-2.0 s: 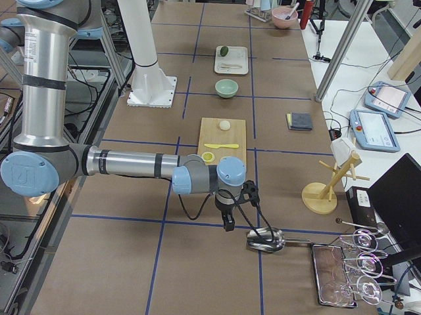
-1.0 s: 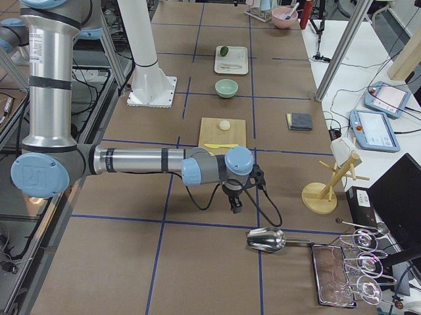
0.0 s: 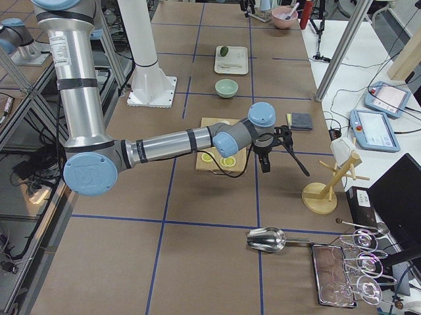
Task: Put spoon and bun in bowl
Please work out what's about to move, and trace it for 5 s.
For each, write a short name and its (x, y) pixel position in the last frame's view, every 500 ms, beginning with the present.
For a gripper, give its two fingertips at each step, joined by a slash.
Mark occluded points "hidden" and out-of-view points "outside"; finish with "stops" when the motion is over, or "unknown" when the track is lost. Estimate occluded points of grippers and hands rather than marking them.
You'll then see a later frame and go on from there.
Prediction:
white spoon: (230, 66) (230, 66) (230, 66) (230, 66) (230, 66) (232, 67) (234, 69) (235, 73) (234, 78) (234, 84) hidden
robot's left gripper: (252, 12)/(245, 16) (245, 35)/(241, 40) (239, 51)/(238, 58) (235, 61)/(235, 68) (234, 65)/(234, 69) (234, 67)/(234, 69) (237, 68)/(237, 69) (240, 75)/(240, 76) (234, 83)/(235, 84) (233, 75)/(235, 81) (251, 45)/(246, 53)
robot's right gripper: (259, 152)/(264, 171) (260, 145)/(264, 163) (260, 145)/(264, 163) (260, 145)/(264, 164) (260, 146)/(264, 165) (261, 147)/(265, 165) (261, 146)/(265, 165) (261, 146)/(265, 165) (261, 146)/(265, 164) (260, 139)/(265, 156) (256, 117)/(263, 133)

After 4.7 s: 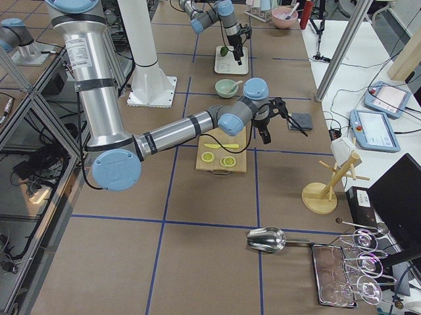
round white bun: hidden hidden (224, 125) (224, 125) (224, 125) (224, 123) (224, 113) (224, 102) (225, 91) (224, 86) hidden
robot's left gripper: (238, 63)/(238, 71) (260, 29)/(253, 37) outside/(252, 6) outside outside stops
robot's right gripper: (259, 129)/(266, 145) (253, 108)/(260, 123) (241, 92)/(247, 105) (234, 98)/(239, 111) (228, 110)/(232, 122) (223, 118)/(227, 127) (223, 121)/(225, 127) (224, 111)/(224, 112) (226, 84)/(226, 85) (225, 83)/(225, 85) (228, 79)/(229, 87)

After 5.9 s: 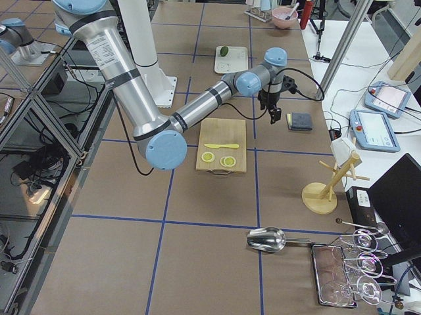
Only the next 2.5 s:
robot's right gripper: (263, 113)/(273, 126) (259, 159)/(269, 177) (238, 191)/(242, 213) (233, 197)/(236, 220) stops

